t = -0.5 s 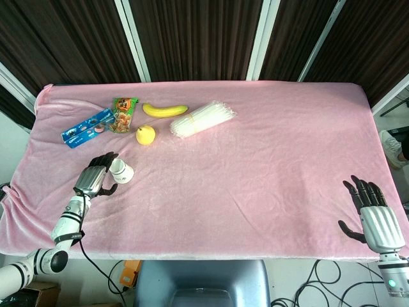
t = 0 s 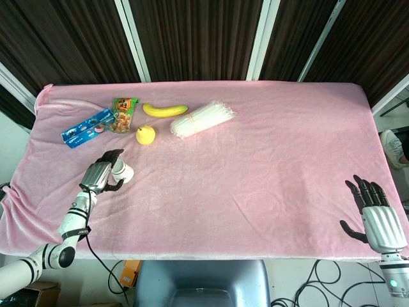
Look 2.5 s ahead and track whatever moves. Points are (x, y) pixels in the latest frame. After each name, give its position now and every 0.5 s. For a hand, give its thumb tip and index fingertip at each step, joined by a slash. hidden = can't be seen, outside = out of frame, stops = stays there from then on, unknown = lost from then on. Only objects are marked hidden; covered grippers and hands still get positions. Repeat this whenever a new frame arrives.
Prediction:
white paper cup: (121, 171) (122, 171) (100, 180) (84, 191) (81, 199) (80, 201)
left robot hand: (123, 180)/(123, 150) (125, 174)/(125, 162) (102, 184)/(104, 171) (87, 194)/(88, 182) (84, 202)/(85, 185) (83, 205)/(81, 172)
right robot hand: (341, 221)/(346, 180) (343, 221)/(349, 180) (339, 222)/(343, 182) (336, 223)/(338, 183) stops

